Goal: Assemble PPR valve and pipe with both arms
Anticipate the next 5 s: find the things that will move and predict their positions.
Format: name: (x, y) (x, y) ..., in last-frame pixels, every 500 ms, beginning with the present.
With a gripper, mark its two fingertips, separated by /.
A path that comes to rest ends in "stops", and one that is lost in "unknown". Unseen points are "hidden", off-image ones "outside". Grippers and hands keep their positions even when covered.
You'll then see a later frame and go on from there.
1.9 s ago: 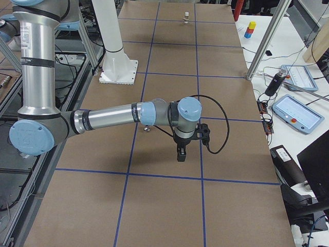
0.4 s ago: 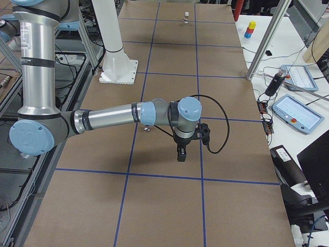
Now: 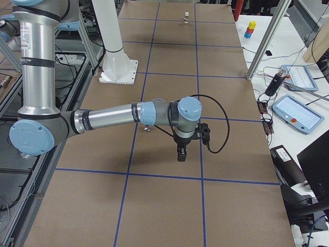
robot's left gripper: outside outside outside/(182, 3) (185, 9)/(184, 13) (185, 11)/(184, 15) (186, 12)/(185, 16) (186, 13)/(185, 17) stops

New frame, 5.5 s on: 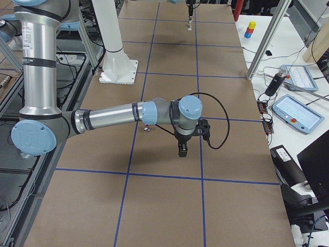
white PPR valve: (190, 25) (188, 39) (186, 54) (184, 65) (183, 67) (182, 69) stops
robot's left gripper: (189, 21)/(189, 22) (187, 34)/(188, 36) (185, 53)/(186, 55) (183, 62)/(184, 64) (182, 64)/(182, 67) stops

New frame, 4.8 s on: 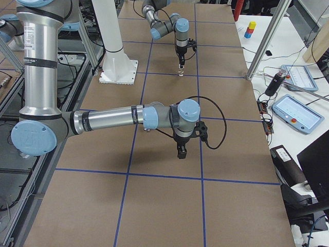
robot's left gripper: (180, 66)/(181, 69) (180, 65)/(181, 70) (179, 61)/(181, 67) (176, 49)/(176, 54) (178, 40)/(178, 45) (181, 37)/(180, 41) stops
robot's right gripper: (177, 140)/(180, 156) (177, 140)/(179, 156) (177, 139)/(179, 155) (176, 129)/(178, 144) (165, 124)/(167, 138) (152, 125)/(156, 138) (148, 120)/(151, 132) (146, 119)/(149, 131) (146, 120)/(149, 130) (145, 121)/(147, 130) (145, 122)/(147, 130)

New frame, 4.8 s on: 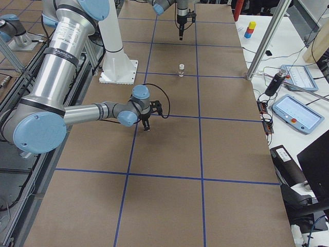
small metal pipe fitting: (147, 128) (147, 128) (147, 128) (147, 128) (147, 128) (152, 121) (161, 110) (170, 97) (179, 70) (181, 63) (182, 59)
robot's left gripper: (181, 37)/(180, 41) (181, 37)/(180, 41) (181, 37)/(180, 42) (181, 37)/(180, 42) (181, 37)/(180, 42) (181, 37)/(180, 41) (182, 34)/(181, 39) (185, 24)/(183, 29) (187, 16)/(184, 20) stops
robot's right gripper: (145, 122)/(147, 130) (145, 124)/(146, 129) (145, 123)/(147, 129) (146, 123)/(147, 129) (147, 124)/(148, 129) (148, 124)/(149, 128) (156, 118)/(157, 121) (171, 93)/(172, 96) (180, 65)/(179, 68) (184, 56)/(183, 58) (183, 57)/(182, 59)

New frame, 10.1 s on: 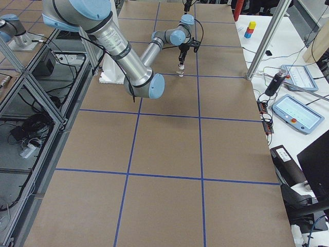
robot's left gripper: (187, 13)/(184, 17) (187, 13)/(184, 17) (187, 13)/(184, 17) (187, 13)/(184, 17) (187, 12)/(184, 16) (186, 10)/(183, 14) (184, 5)/(181, 8) outside/(182, 4) outside stops
robot's right gripper: (182, 62)/(181, 64) (183, 62)/(181, 65) (183, 61)/(181, 65) (181, 58)/(178, 66) (179, 73)/(177, 83) (179, 98)/(179, 110) (177, 130)/(178, 145) (175, 138)/(176, 153) (176, 144)/(177, 160) stops

